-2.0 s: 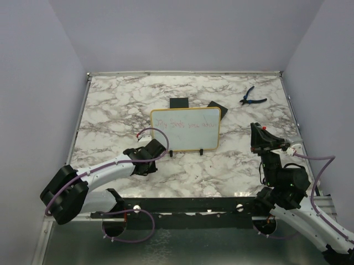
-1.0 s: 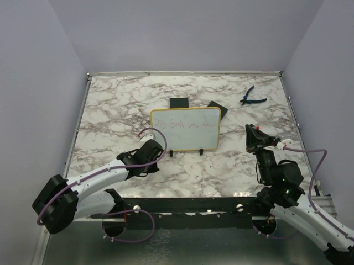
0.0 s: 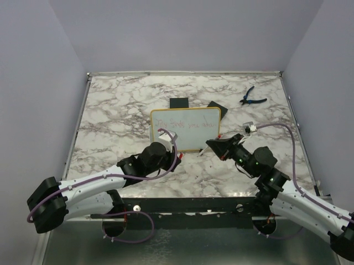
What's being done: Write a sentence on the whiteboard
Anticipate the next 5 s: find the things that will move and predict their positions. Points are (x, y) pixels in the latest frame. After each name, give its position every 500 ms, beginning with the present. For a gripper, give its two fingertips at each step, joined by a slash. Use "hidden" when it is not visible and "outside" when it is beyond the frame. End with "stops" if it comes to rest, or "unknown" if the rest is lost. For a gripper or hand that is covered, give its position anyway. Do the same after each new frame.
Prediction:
white marker pen: (209, 146) (206, 143) (203, 143) (202, 145) (201, 145) (201, 146) (199, 146) (197, 147) (197, 149) (195, 152) (193, 155)
red marker cap: (180, 157) (185, 159) (188, 161) (189, 161) (189, 161) (189, 161) (189, 161) (190, 160) (190, 161) (189, 164) (187, 166)
robot's left gripper: (179, 160)/(180, 160) (185, 160)/(186, 161) (187, 163)/(188, 164) (187, 164)/(188, 165) (187, 164)/(188, 165) (187, 164)/(188, 165) (187, 163)/(189, 165) (188, 162)/(189, 163) (188, 162)/(189, 163) (187, 165)/(188, 166) (185, 168)/(185, 169)
robot's right gripper: (208, 140)/(209, 140) (204, 138)/(204, 137) (204, 136)/(204, 136) (201, 139)/(202, 139) (201, 139)/(202, 139) (199, 140)/(200, 139) (198, 141)/(198, 141) (195, 143)/(195, 143) (194, 146)/(195, 146) (192, 150)/(193, 150) (189, 154)/(189, 154)

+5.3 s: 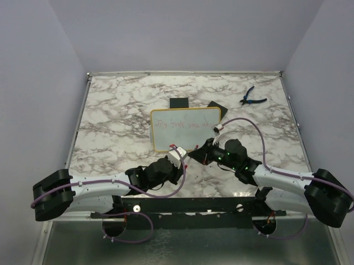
white marker pen: (191, 156) (188, 158) (184, 160) (182, 161) (180, 162) (187, 160) (200, 157) (219, 147) (230, 148) (235, 151) (237, 152)
red marker cap: (185, 167) (182, 169) (180, 170) (178, 171) (177, 172) hidden (199, 166) (217, 157) (228, 157) (234, 160) (238, 161)
robot's left gripper: (184, 168)/(185, 169) (182, 170)/(183, 170) (180, 170)/(181, 171) (178, 171)/(179, 172) (177, 172)/(178, 172) (176, 159)/(186, 166) (173, 154)/(188, 164) (160, 134)/(177, 136) (125, 117)/(144, 114) (104, 120)/(125, 116) (103, 121)/(124, 117)
robot's right gripper: (189, 154)/(189, 154) (185, 157)/(186, 156) (182, 158)/(183, 158) (179, 160)/(179, 160) (177, 161)/(178, 161) (184, 162)/(184, 162) (197, 154)/(198, 154) (219, 140)/(220, 140) (230, 142)/(231, 142) (232, 144)/(236, 145) (226, 135)/(244, 135)

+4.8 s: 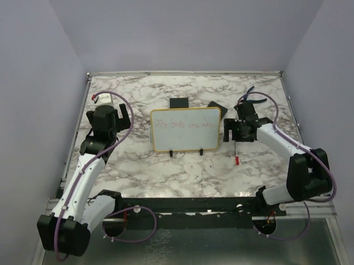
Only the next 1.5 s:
robot's left gripper: (103, 121)/(124, 117) (97, 121)/(118, 115) (85, 114)/(107, 106) (84, 118)/(107, 109)
robot's right gripper: (225, 140)/(242, 140) (240, 115)/(259, 118) (259, 110)/(280, 114) (261, 109)/(284, 112)

